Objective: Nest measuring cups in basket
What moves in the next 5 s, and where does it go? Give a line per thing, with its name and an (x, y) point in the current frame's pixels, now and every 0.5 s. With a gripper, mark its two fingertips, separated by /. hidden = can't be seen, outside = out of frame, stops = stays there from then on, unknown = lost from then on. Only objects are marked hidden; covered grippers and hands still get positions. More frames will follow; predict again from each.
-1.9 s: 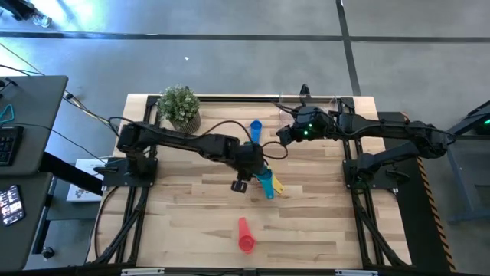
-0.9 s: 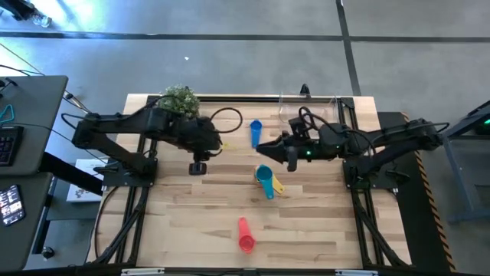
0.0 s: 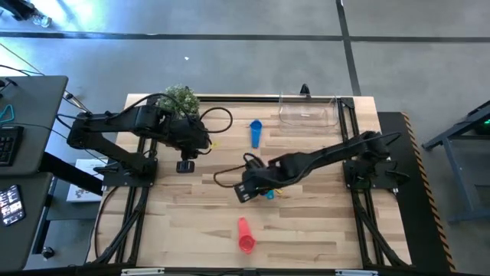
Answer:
robot's left gripper: (202, 146)/(202, 152) (202, 146)/(202, 152) (202, 146)/(202, 152) (202, 146)/(202, 152) (203, 146)/(202, 152) (203, 146)/(202, 152) (203, 146)/(202, 152) (202, 147)/(202, 153) (193, 159)/(192, 165) (183, 164)/(185, 169) (182, 164)/(185, 168)
robot's right gripper: (246, 191)/(250, 189) (255, 196)/(258, 194) (261, 198)/(265, 196) (267, 195)/(271, 194) (272, 194)/(276, 192) (268, 198)/(272, 196) (272, 193)/(275, 191) (262, 194)/(265, 191) (260, 184)/(264, 181) (256, 179)/(258, 174) (245, 192)/(244, 187)

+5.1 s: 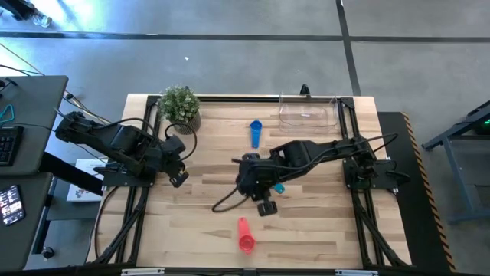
red measuring cup: (246, 236) (246, 236) (246, 236) (246, 236) (246, 236) (246, 236) (246, 236) (247, 236) (249, 235) (252, 234) (256, 219)
robot's right gripper: (246, 195)/(245, 190) (247, 211)/(244, 205) (245, 240)/(236, 233) (243, 250)/(235, 245) (242, 249)/(234, 244) (242, 244)/(235, 240) (241, 241)/(234, 236) (243, 240)/(240, 238) (240, 236)/(240, 236) (245, 232)/(245, 232) (248, 216)/(248, 216)

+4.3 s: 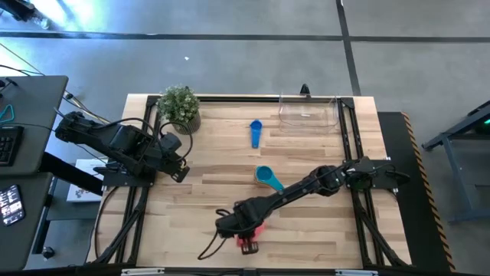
red measuring cup: (250, 235) (253, 233) (260, 199) (270, 151) (282, 133) (281, 146) (271, 165) (269, 175) stops
robot's right gripper: (244, 233)/(244, 232) (247, 227)/(247, 227) (257, 187)/(257, 187) (261, 140)/(261, 140) (286, 119)/(286, 119) (280, 141)/(280, 141) (270, 159)/(270, 159) (267, 169)/(267, 169) stops

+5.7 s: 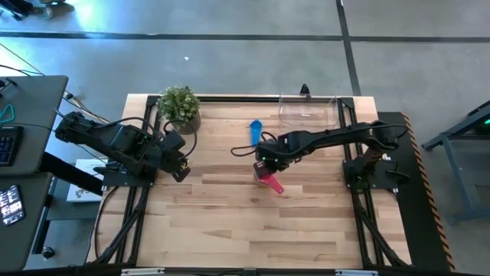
robot's left gripper: (184, 155)/(187, 159) (192, 147)/(196, 150) (192, 137)/(196, 140) (214, 119)/(217, 122) (239, 113)/(242, 115) (248, 117)/(252, 118) (250, 123)/(253, 124) (250, 123)/(254, 124) (250, 119)/(253, 120) (251, 119)/(254, 121) (252, 122)/(255, 124)
robot's right gripper: (270, 169)/(273, 168) (259, 137)/(262, 135) (259, 104)/(263, 103) (262, 91)/(267, 90) (266, 86)/(270, 86) (269, 92)/(273, 91) (268, 97)/(273, 96) stops

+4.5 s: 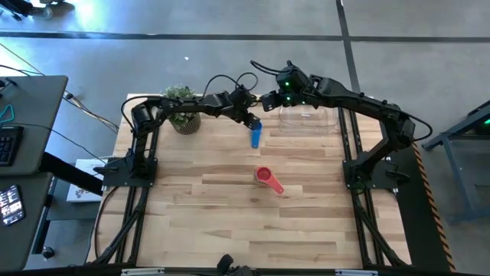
robot's left gripper: (251, 119)/(254, 121) (252, 122)/(255, 124) (246, 123)/(249, 125) (247, 124)/(250, 125) (248, 121)/(251, 123) (243, 104)/(246, 106) (219, 92)/(221, 94) (207, 99)/(209, 102) stops
robot's right gripper: (268, 98)/(272, 97) (267, 99)/(272, 97) (267, 99)/(271, 98) (267, 99)/(271, 97) (266, 100)/(270, 99) (262, 100)/(266, 99) (248, 90)/(251, 88) (242, 79)/(246, 76) (239, 114)/(245, 111) (242, 129)/(247, 127) (246, 131)/(251, 128)

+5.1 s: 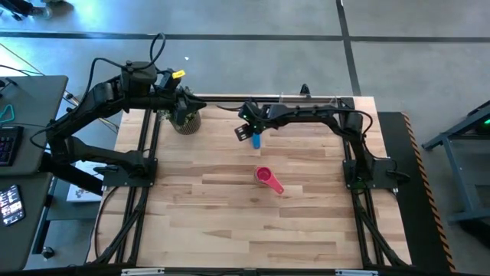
blue measuring cup: (255, 133) (255, 133) (257, 137) (258, 140) (264, 154) (269, 169) (272, 177) (271, 178) stops
robot's left gripper: (204, 101)/(205, 104) (203, 102)/(205, 105) (203, 102)/(205, 105) (203, 102)/(205, 105) (202, 103)/(204, 106) (202, 103)/(204, 106) (201, 104)/(203, 108) (199, 106)/(201, 109) (199, 105)/(201, 109) (198, 106)/(200, 109) (181, 110)/(182, 114)
robot's right gripper: (246, 132)/(251, 129) (247, 131)/(252, 128) (249, 134)/(252, 132) (252, 137)/(252, 137) (250, 138)/(250, 138) (262, 162)/(262, 162) (262, 177)/(262, 177) (262, 177)/(262, 177) (262, 179)/(263, 177) (258, 179)/(260, 174) (246, 166)/(248, 161)

